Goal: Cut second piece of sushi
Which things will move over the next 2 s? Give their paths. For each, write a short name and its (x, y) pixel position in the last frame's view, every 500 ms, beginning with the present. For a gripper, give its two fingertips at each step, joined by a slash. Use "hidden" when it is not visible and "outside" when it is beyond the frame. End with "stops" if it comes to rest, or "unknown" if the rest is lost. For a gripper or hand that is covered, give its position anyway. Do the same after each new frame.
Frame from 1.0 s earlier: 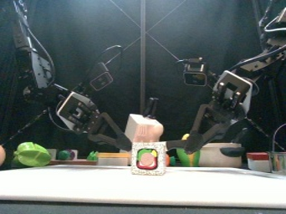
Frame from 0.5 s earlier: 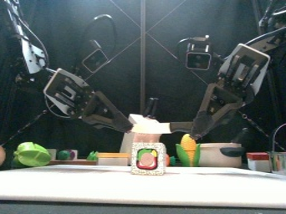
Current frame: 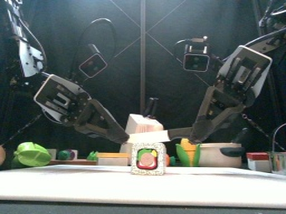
toy knife with black handle: (162, 135) (162, 139) (164, 158) (164, 162) (164, 162)
left gripper: (126, 142)/(129, 139) (126, 145)/(129, 142) (127, 165)/(129, 163) (128, 170)/(130, 167) (128, 169)/(131, 167)
right gripper: (193, 144)/(190, 141) (192, 148)/(189, 146) (195, 169)/(192, 166) (196, 173)/(193, 170) (196, 172)/(193, 169)

